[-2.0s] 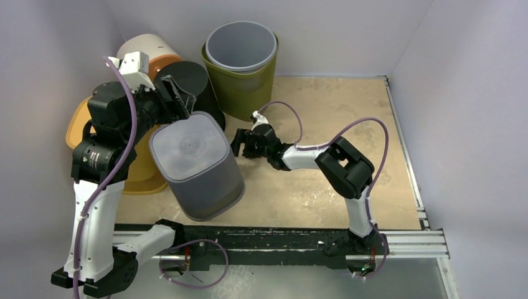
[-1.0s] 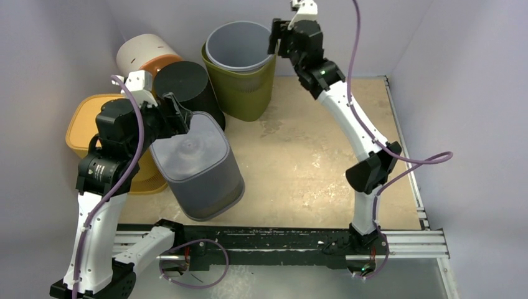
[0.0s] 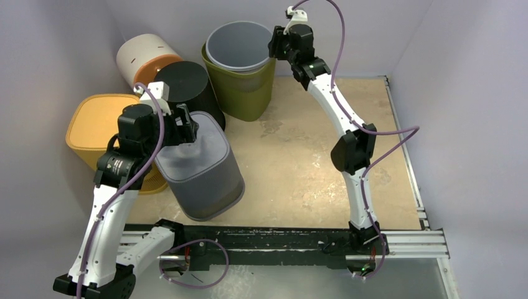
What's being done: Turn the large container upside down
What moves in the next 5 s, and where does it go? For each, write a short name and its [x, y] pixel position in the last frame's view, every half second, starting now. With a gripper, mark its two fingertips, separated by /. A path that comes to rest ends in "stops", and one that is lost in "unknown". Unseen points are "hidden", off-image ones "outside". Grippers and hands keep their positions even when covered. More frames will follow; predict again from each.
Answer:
round grey bucket: [243, 66] [243, 66] [243, 67] [243, 67] [243, 67] [243, 67] [243, 67] [245, 70] [248, 78] [253, 85] [254, 86]
olive green basket: [242, 76] [242, 76] [242, 76] [242, 76] [242, 76] [242, 76] [242, 76] [245, 78] [248, 91] [252, 103] [252, 107]
square grey bin: [197, 166] [197, 166] [197, 166] [197, 166] [198, 165] [201, 161] [204, 157] stops
robot's left gripper: [173, 125]/[197, 124] [172, 125]/[196, 124] [172, 122]/[196, 121] [194, 59]/[213, 54] [209, 54]/[224, 46] [206, 58]/[221, 49] [205, 56]/[217, 50] [207, 59]/[208, 58] [206, 63]/[208, 62] [211, 63]/[213, 63] [211, 62]/[212, 62]
robot's right gripper: [270, 45]/[281, 45] [274, 43]/[275, 43] [282, 51]/[283, 51] [294, 48]/[317, 48] [316, 65]/[340, 67] [317, 69]/[340, 70] [320, 80]/[343, 82] [324, 85]/[346, 86] [323, 88]/[345, 90] [325, 88]/[347, 90] [313, 67]/[334, 67]

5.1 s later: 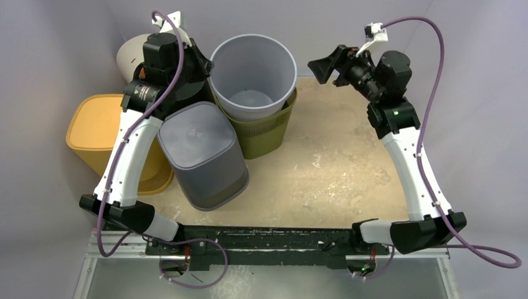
round grey bucket: [254, 85] [254, 86] [256, 90] [258, 92] [259, 79] [280, 60] [339, 52] [342, 84] [331, 121] stops
robot's left gripper: [211, 63]/[212, 63] [212, 64]/[213, 64] [213, 70]/[214, 70] [215, 71]/[216, 71] [200, 77]/[215, 75] [186, 102]/[205, 100] [180, 111]/[200, 109] [181, 117]/[202, 116] [181, 120]/[202, 119] [185, 126]/[206, 125] [186, 126]/[207, 124]
robot's right gripper: [310, 62]/[330, 61] [292, 69]/[307, 70] [279, 69]/[295, 69] [291, 73]/[293, 73] [294, 66]/[295, 66] [312, 25]/[313, 25] [396, 39]/[398, 39] [378, 89]/[379, 90] [362, 117]/[371, 121] [355, 93]/[374, 97] [303, 120]/[315, 115]

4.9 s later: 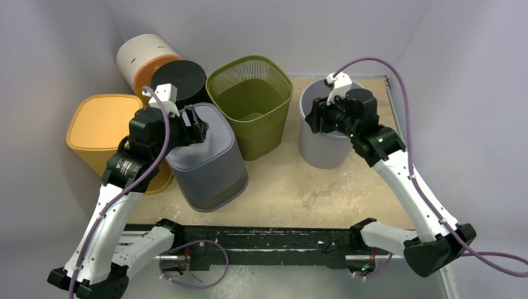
round grey bucket: [334, 122] [337, 123] [350, 127] [345, 110] [325, 98] [319, 92] [335, 91] [343, 98] [347, 103] [349, 107] [349, 107]
robot's right gripper: [307, 117]/[319, 113] [304, 126]/[316, 122] [321, 115]/[323, 115] [346, 87]/[347, 88] [337, 87]/[337, 87] [338, 85]/[338, 86] [376, 111]/[376, 112] [364, 131]/[362, 136] [369, 127]/[370, 135] [370, 133]/[379, 145] [331, 141]/[344, 150]

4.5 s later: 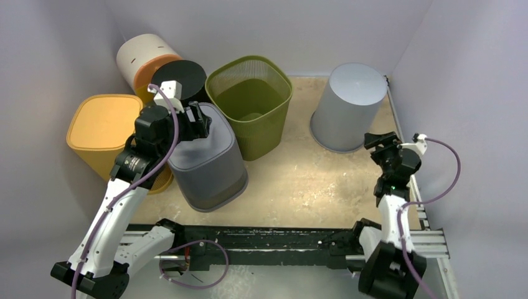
round grey bucket: [349, 107] [349, 107] [350, 106] [356, 96] [366, 76] [369, 72] stops
robot's left gripper: [189, 120]/[210, 119] [190, 119]/[211, 119] [191, 118]/[212, 118] [192, 117]/[213, 116] [192, 114]/[214, 114] [192, 114]/[213, 114] [190, 117]/[211, 116] [189, 118]/[211, 118] [186, 122]/[208, 122] [182, 126]/[204, 126] [180, 129]/[202, 128]
robot's right gripper: [366, 134]/[376, 145] [324, 139]/[338, 148] [298, 146]/[316, 150] [333, 126]/[352, 132] [345, 92]/[365, 98] [350, 93]/[372, 99] [298, 83]/[321, 82] [294, 76]/[317, 74] [278, 91]/[295, 89] [311, 82]/[314, 82] [306, 76]/[319, 75]

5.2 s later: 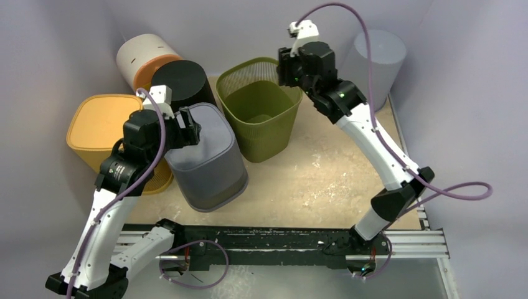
olive green basket: [260, 108] [260, 108] [260, 108] [262, 108] [282, 108] [285, 104] [283, 117] [282, 127] [284, 118] [288, 112] [313, 107]
robot's left gripper: [176, 127]/[199, 125] [165, 128]/[189, 126] [162, 130]/[186, 129] [159, 133]/[184, 132] [158, 135]/[183, 134] [158, 135]/[183, 134] [159, 136]/[183, 135] [164, 138]/[188, 137] [168, 135]/[192, 134] [174, 131]/[197, 130] [175, 129]/[198, 127]
robot's right gripper: [277, 68]/[291, 65] [217, 91]/[228, 85] [211, 90]/[221, 84] [215, 91]/[224, 87] [243, 90]/[243, 90] [278, 76]/[278, 76] [303, 93]/[303, 93] [313, 116]/[313, 116] [317, 102]/[317, 102] [326, 93]/[326, 93] [356, 118]/[355, 118]

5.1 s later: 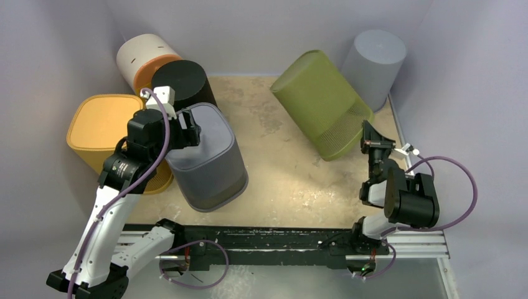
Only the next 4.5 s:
olive green basket: [323, 105] [322, 108] [313, 129] [310, 130] [310, 130] [310, 130] [304, 125] [277, 101] [274, 97] [274, 97]
robot's left gripper: [176, 128]/[199, 127] [177, 129]/[200, 128] [179, 127]/[201, 125] [181, 123]/[204, 122] [182, 119]/[205, 118] [186, 103]/[209, 103] [189, 104]/[212, 104] [192, 104]/[215, 105] [184, 117]/[208, 117] [180, 116]/[203, 116]
robot's right gripper: [361, 125]/[361, 125] [356, 141]/[356, 141] [342, 155]/[341, 158] [345, 146]/[345, 150] [365, 122]/[379, 133] [347, 149]/[365, 160] [327, 148]/[346, 156] [302, 108]/[322, 113] [301, 87]/[327, 87] [296, 81]/[325, 73]

